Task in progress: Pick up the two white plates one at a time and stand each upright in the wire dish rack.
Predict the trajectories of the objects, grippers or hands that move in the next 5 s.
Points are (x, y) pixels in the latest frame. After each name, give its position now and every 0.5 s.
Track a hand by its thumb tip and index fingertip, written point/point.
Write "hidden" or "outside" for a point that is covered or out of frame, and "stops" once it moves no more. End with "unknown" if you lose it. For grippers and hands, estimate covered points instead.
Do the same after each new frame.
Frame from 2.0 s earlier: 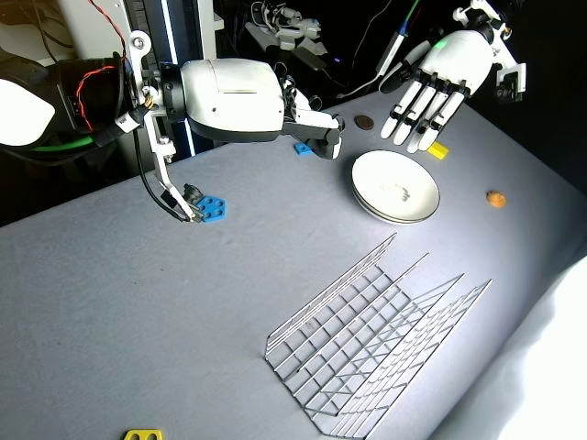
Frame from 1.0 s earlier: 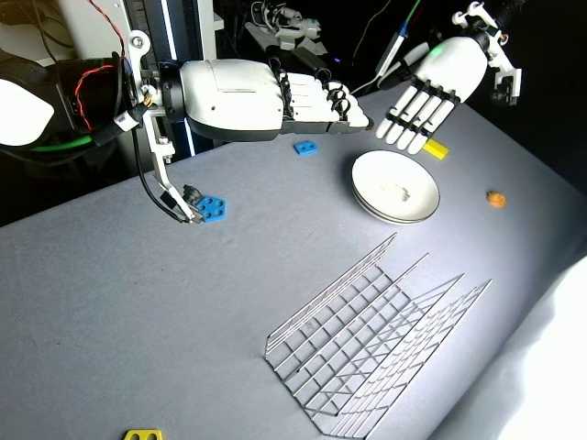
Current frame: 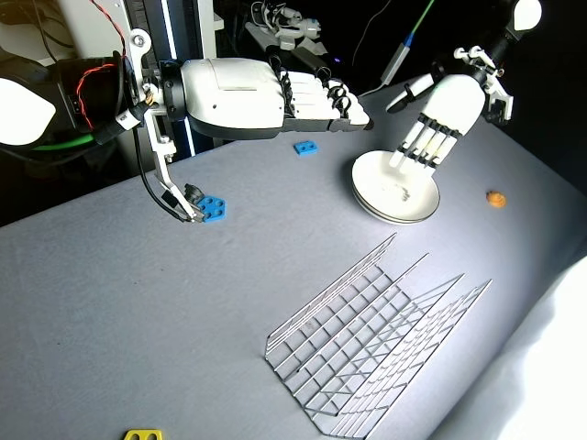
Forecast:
white plate: (395, 186) (395, 186) (395, 186) (395, 186) (391, 189) (382, 192) (382, 192) (382, 192) (383, 192) (381, 191) (379, 190)
left white robot hand: (323, 75)/(364, 113) (323, 74)/(364, 112) (323, 75)/(364, 113) (321, 79)/(364, 113) (314, 117)/(368, 125) (295, 191)/(388, 158) (313, 203)/(396, 173) (331, 208)/(407, 179) (341, 211)/(403, 187) (343, 206)/(398, 187) (342, 199)/(393, 185)
right white robot hand: (388, 111)/(392, 165) (392, 116)/(399, 171) (390, 118)/(397, 173) (389, 120)/(396, 174) (379, 125)/(385, 178) (364, 132)/(369, 186) (364, 132)/(369, 186) (364, 132)/(369, 186) (364, 132)/(369, 186) (366, 132)/(374, 184) (368, 131)/(381, 181)

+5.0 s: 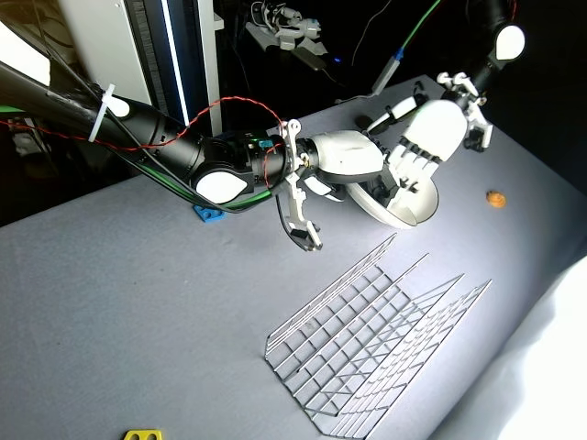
white plate: (379, 190) (375, 184) (371, 175) (373, 160) (386, 158) (389, 190) (391, 230) (388, 261) (392, 284) (396, 293) (388, 312)
left white robot hand: (342, 199)/(393, 185) (344, 189)/(394, 178) (346, 172)/(394, 165) (358, 149)/(401, 154) (370, 143)/(413, 152) (374, 172)/(421, 181) (375, 207)/(425, 221) (370, 235)/(423, 252) (372, 258)/(425, 277) (377, 265)/(428, 287) (375, 279)/(421, 305)
right white robot hand: (368, 131)/(381, 181) (395, 113)/(407, 171) (412, 98)/(428, 156) (415, 97)/(433, 155) (413, 98)/(432, 155) (404, 105)/(421, 158) (399, 110)/(417, 162) (398, 113)/(416, 166) (400, 114)/(417, 170) stops

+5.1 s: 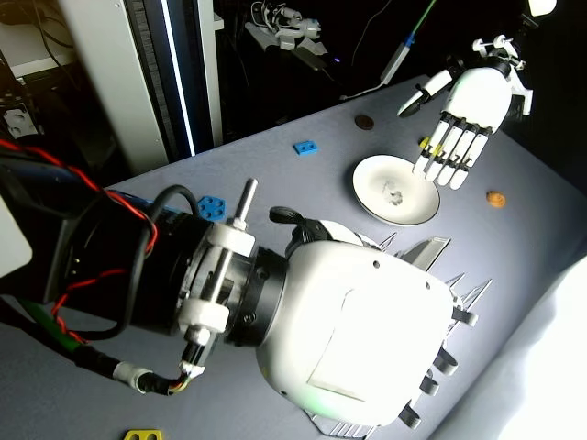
white plate: (386, 316) (380, 332) (372, 343) (371, 346) (370, 349) stops
white plate: (396, 191) (396, 191) (396, 191) (396, 191) (396, 191) (396, 191) (396, 191) (396, 191) hidden hidden (412, 185)
left white robot hand: (374, 282)/(419, 310) (371, 295)/(415, 324) (365, 307)/(405, 335) (363, 310)/(405, 337) (362, 314)/(405, 340) (372, 292)/(432, 323) (386, 263)/(467, 300) (399, 235)/(502, 278) (429, 159)/(505, 200) (415, 137)/(482, 160) (369, 159)/(447, 155)
right white robot hand: (399, 115)/(415, 173) (403, 121)/(420, 179) (402, 127)/(419, 185) (402, 129)/(420, 186) (402, 131)/(420, 188) (401, 130)/(418, 187) (399, 129)/(415, 186) stops

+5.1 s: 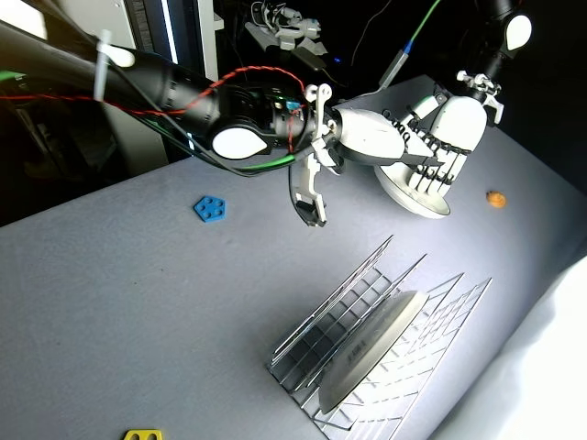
white plate: (412, 185) (412, 185) (412, 185) (412, 186) (413, 186) (411, 189) (408, 192) (396, 194) (375, 184) (366, 166) (370, 159)
left white robot hand: (360, 163)/(440, 154) (362, 192)/(447, 168) (367, 193)/(439, 174) (372, 194)/(431, 179) (377, 194)/(424, 185) (376, 193)/(422, 187) (374, 194)/(419, 188) (363, 192)/(409, 189) (354, 175)/(393, 179) (350, 152)/(387, 163) (355, 140)/(393, 157)
right white robot hand: (394, 129)/(411, 186) (394, 129)/(411, 186) (394, 130)/(411, 186) (394, 130)/(411, 186) (393, 130)/(411, 186) (397, 130)/(416, 187) (408, 128)/(430, 186) (420, 122)/(444, 180) stops

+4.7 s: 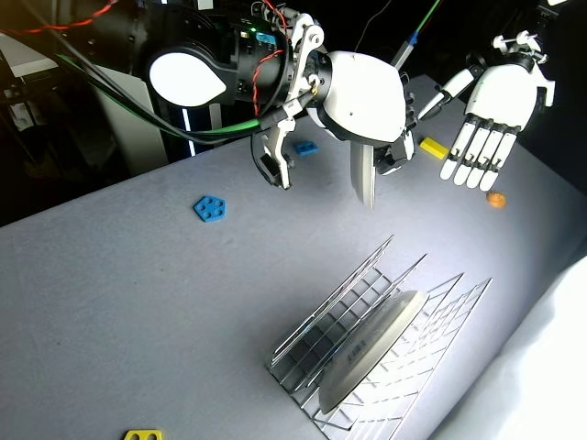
white plate: (371, 351) (371, 351) (371, 351) (371, 351) (371, 351) (371, 351) (371, 353) (372, 362) (374, 369) (376, 373) (378, 380)
white plate: (364, 159) (373, 159) (386, 180) (387, 210) (388, 241) (382, 261) (380, 272) (377, 278) (374, 282) stops
left white robot hand: (349, 143)/(386, 157) (360, 137)/(397, 158) (369, 156)/(412, 175) (367, 184)/(413, 205) (365, 212)/(414, 234) (360, 232)/(409, 253) (359, 244)/(407, 263) (356, 250)/(404, 270) (354, 254)/(401, 274) (353, 254)/(403, 274) (351, 251)/(415, 273)

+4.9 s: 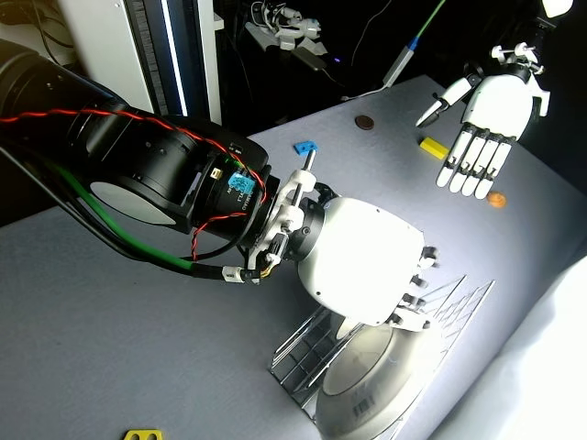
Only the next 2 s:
left white robot hand: (351, 252)/(413, 273) (350, 247)/(427, 271) (358, 236)/(449, 262) (367, 243)/(461, 277) (377, 249)/(472, 292)
right white robot hand: (417, 125)/(440, 186) (416, 125)/(440, 186) (414, 124)/(436, 184) (393, 116)/(407, 175) (373, 108)/(378, 165)

